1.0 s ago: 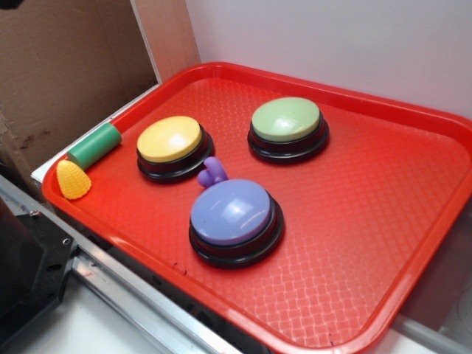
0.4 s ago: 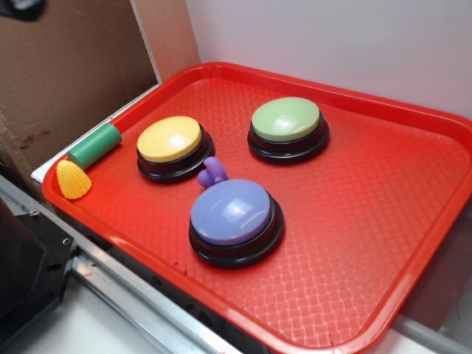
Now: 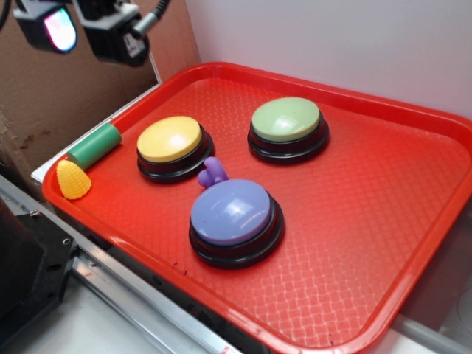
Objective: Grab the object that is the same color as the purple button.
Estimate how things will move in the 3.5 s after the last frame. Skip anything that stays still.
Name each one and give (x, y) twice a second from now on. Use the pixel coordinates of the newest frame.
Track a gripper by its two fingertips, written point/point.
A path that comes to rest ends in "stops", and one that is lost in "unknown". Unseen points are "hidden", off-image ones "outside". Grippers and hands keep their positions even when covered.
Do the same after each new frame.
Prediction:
small purple toy: (213, 175) (213, 175) (213, 175) (213, 175) (213, 175) (212, 174) (206, 172) (193, 132)
robot's right gripper: (74, 48)/(131, 56) (142, 101)/(205, 95) (193, 146)/(253, 135) (197, 179)/(256, 168) (192, 180)/(250, 168) (193, 180)/(237, 170) (202, 179)/(224, 175) (177, 109)/(195, 108)

